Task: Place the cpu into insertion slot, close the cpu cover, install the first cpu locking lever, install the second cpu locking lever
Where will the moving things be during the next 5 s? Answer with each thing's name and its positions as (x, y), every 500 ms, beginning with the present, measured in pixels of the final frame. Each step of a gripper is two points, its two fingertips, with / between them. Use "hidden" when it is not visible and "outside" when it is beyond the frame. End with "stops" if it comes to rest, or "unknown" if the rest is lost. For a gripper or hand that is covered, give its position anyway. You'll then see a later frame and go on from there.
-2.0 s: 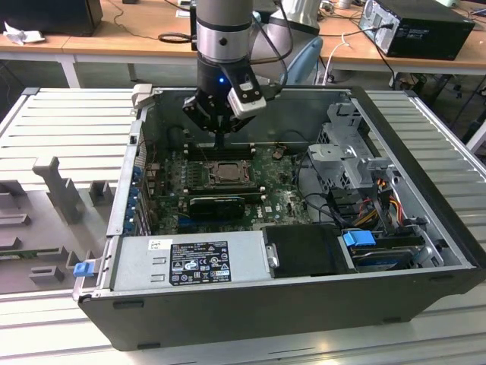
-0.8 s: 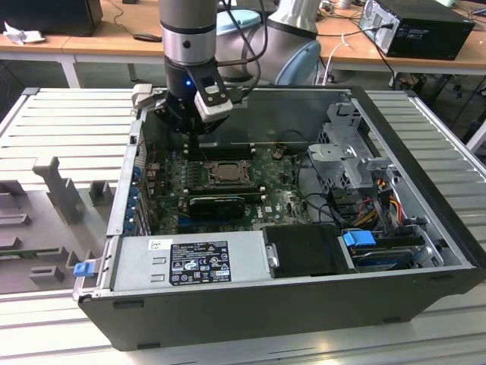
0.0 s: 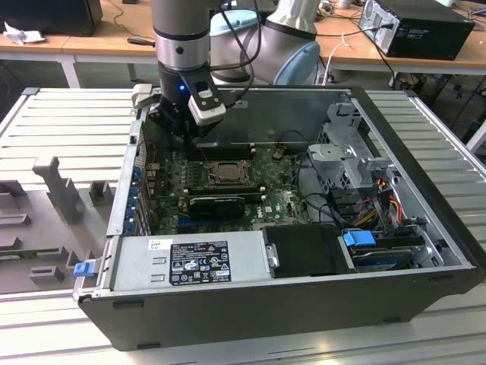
metal CPU locking lever: (204, 155) (204, 155) (204, 155) (208, 155) (213, 155) (217, 155) (222, 155) stops
gripper: (189, 152)/(189, 152) (189, 149)/(189, 149) (189, 146)/(188, 146) (190, 144)/(190, 144) (194, 144)/(194, 144) (204, 145)/(204, 145) (210, 145)/(210, 145) (215, 145)/(215, 145) (219, 146)/(219, 146) stops

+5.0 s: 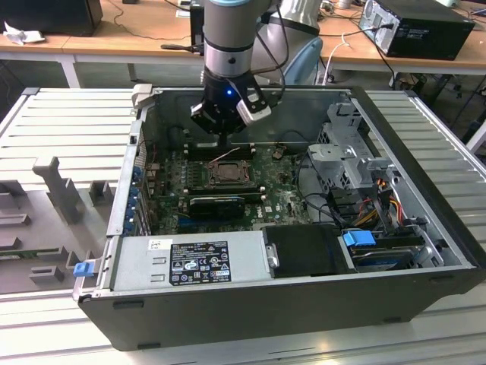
gripper: (222, 146)/(222, 146) (224, 149)/(224, 149) (226, 151)/(226, 151) (229, 152)/(228, 152) (231, 153)/(230, 153) (233, 155)/(232, 155) (234, 155)/(234, 155) stops

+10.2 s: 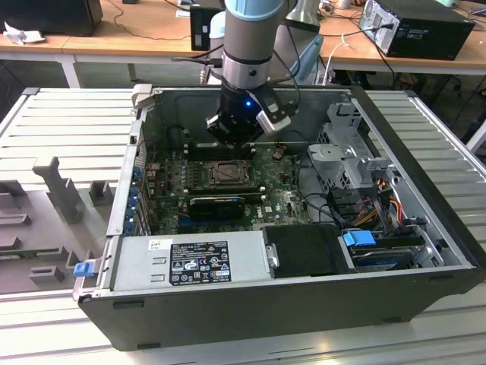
gripper: (235, 156)/(235, 156) (236, 159)/(236, 159) (236, 159)/(236, 159) (237, 157)/(236, 157) (237, 161)/(237, 161) (238, 167)/(238, 167) (239, 175)/(239, 175) (225, 176)/(225, 176) (221, 178)/(220, 178) stops

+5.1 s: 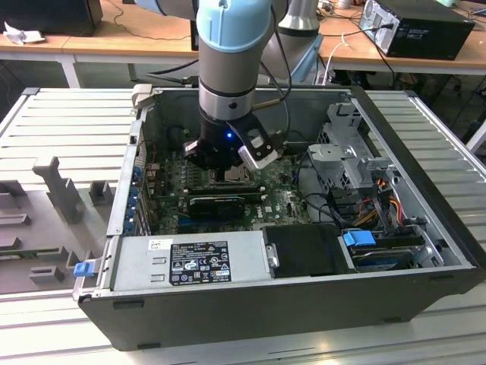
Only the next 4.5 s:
gripper: (219, 179)/(219, 179) (214, 180)/(214, 180) (214, 182)/(213, 183) (211, 183)/(211, 183) (210, 185)/(209, 185) (210, 186)/(209, 186) (209, 184)/(209, 184) (208, 184)/(207, 184) (208, 181)/(207, 181) (208, 178)/(207, 178)

